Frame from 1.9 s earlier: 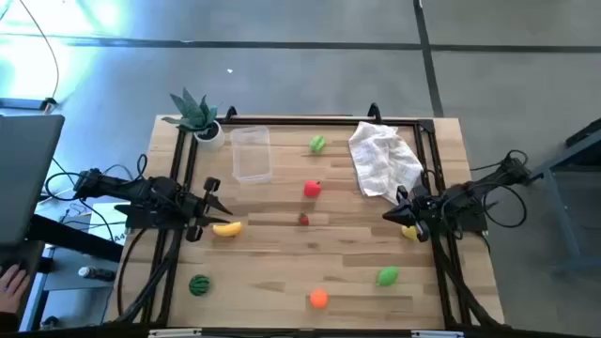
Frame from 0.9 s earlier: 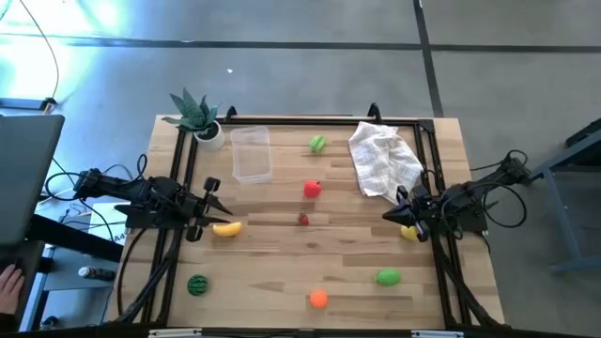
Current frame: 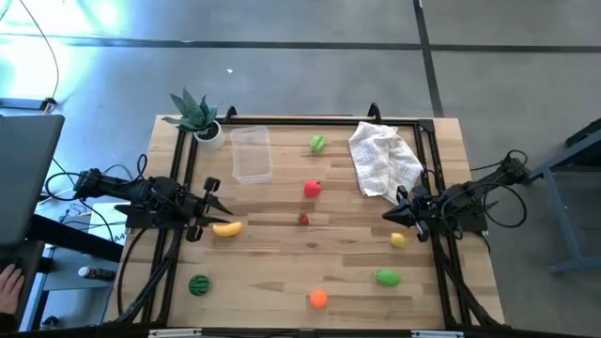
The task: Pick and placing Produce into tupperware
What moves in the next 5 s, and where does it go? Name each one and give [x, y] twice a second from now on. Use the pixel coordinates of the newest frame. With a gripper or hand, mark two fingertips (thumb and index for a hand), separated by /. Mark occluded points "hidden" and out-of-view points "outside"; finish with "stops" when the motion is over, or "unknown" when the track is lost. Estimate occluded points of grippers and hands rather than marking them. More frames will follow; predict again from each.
human hand: [0, 273]/[13, 265] [0, 273]/[13, 265] [0, 273]/[13, 265] [0, 295]/[5, 283] outside [0, 286]/[5, 272] [0, 281]/[8, 272] stops

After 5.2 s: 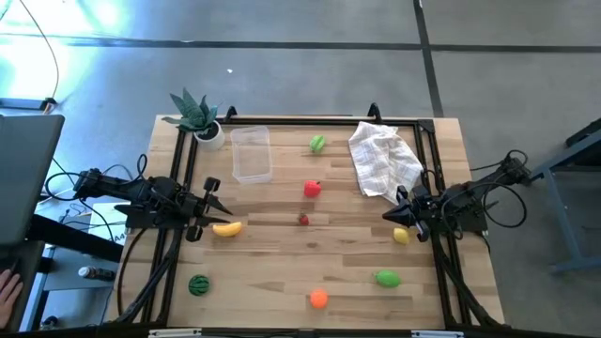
human hand: [0, 280]/[9, 270] [0, 284]/[9, 275] [0, 300]/[6, 292] outside outside outside outside outside outside outside outside
robot's left gripper: [233, 217]/[230, 224] [233, 217]/[230, 224] [233, 217]/[230, 224] [233, 217]/[230, 224] [233, 217]/[230, 224] [233, 210]/[231, 216] [219, 181]/[218, 187] [211, 166]/[210, 171] [170, 161]/[171, 170] [212, 142]/[215, 149] [237, 156]/[240, 161]
robot's right gripper: [382, 216]/[382, 216] [382, 216]/[382, 216] [382, 216]/[382, 216] [382, 216]/[382, 216] [382, 216]/[382, 216] [382, 216]/[382, 216] [383, 215]/[383, 215] [404, 180]/[404, 180] [436, 144]/[436, 144] [404, 152]/[404, 152] [394, 158]/[394, 158]

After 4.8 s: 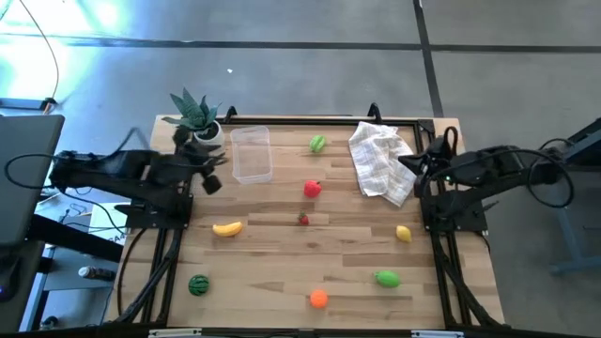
clear plastic tupperware: [252, 154] [252, 154] [252, 154] [253, 156] [262, 167] [269, 178] [276, 189] [280, 198] [282, 204] stops
robot's left gripper: [224, 148]/[227, 153] [256, 158]/[259, 162] [266, 152]/[268, 157] [270, 163]/[271, 168] [278, 184]/[279, 188] [294, 210]/[295, 215] [297, 224]/[298, 229] [286, 202]/[287, 207] [294, 224]/[294, 230] [301, 227]/[302, 232] [300, 225]/[301, 231]
robot's right gripper: [396, 159]/[396, 159] [391, 158]/[391, 158] [384, 163]/[384, 163] [383, 164]/[383, 164] [383, 165]/[383, 165] stops

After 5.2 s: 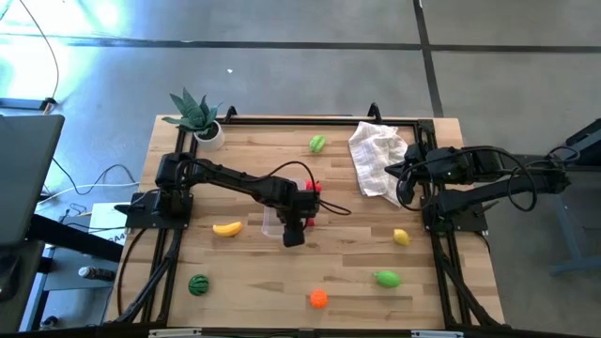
robot's left gripper: [298, 225]/[298, 231] [295, 208]/[295, 213] [280, 175]/[280, 181] [250, 168]/[250, 175] [233, 180]/[234, 186] [229, 196]/[228, 203] [231, 202]/[229, 208] [225, 208]/[224, 215] [220, 213]/[219, 226] [227, 220]/[226, 231] [226, 229]/[225, 241]
robot's right gripper: [384, 169]/[384, 169] [384, 169]/[384, 169] [384, 169]/[384, 169] [385, 169]/[385, 169] [392, 185]/[392, 185] stops

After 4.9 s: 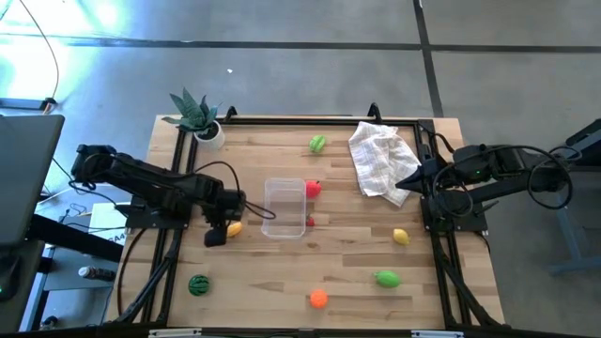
yellow toy banana: [227, 229] [229, 231] [231, 233] hidden hidden hidden hidden hidden [252, 211] [268, 202] [284, 193]
robot's left gripper: [225, 228]/[224, 240] [228, 233]/[227, 245] [230, 231]/[231, 243] [231, 227]/[235, 238] [231, 225]/[236, 236] [232, 225]/[235, 233] [233, 225]/[236, 233] [243, 224]/[245, 233] [264, 200]/[264, 211] [284, 172]/[281, 183] [286, 191]/[283, 200]

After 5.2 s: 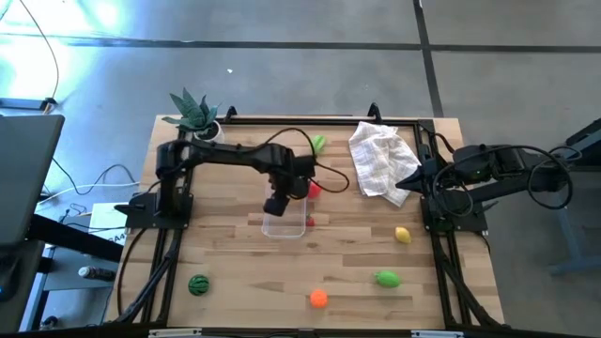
yellow toy banana: [290, 190] [290, 194] [290, 198] [290, 199] stops
robot's left gripper: [290, 195]/[286, 204] [285, 199]/[282, 208] [286, 198]/[283, 207] [287, 200]/[284, 208] [287, 200]/[284, 208] [288, 201]/[285, 210] [290, 198]/[286, 211] [281, 192]/[278, 204] [267, 191]/[263, 205] [239, 218]/[232, 233] [194, 230]/[191, 247]

